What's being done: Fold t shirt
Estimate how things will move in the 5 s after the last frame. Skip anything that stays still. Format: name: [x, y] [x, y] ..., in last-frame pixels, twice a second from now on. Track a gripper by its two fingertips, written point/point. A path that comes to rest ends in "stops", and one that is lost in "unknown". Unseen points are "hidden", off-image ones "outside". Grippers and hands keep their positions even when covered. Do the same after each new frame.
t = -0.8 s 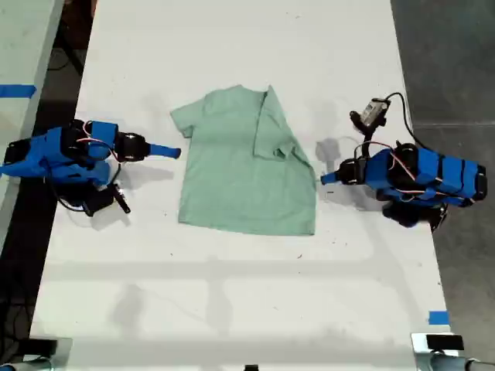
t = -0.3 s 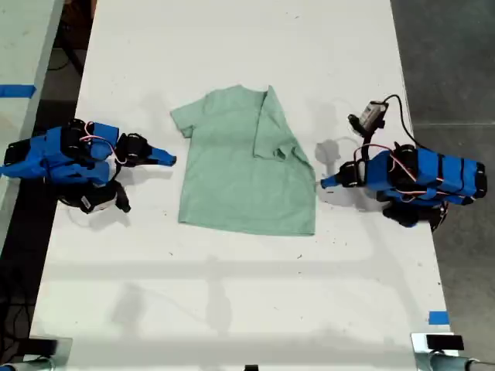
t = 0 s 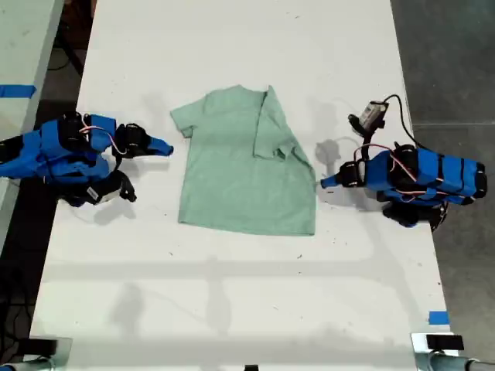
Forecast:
robot's left gripper: [173, 156]/[173, 156] [179, 110]/[195, 109] [169, 112]/[184, 111] [176, 112]/[177, 111] [183, 100]/[184, 99] [232, 127]/[233, 127] [229, 115]/[238, 115] [169, 129]/[169, 129] [173, 162]/[173, 162] stops

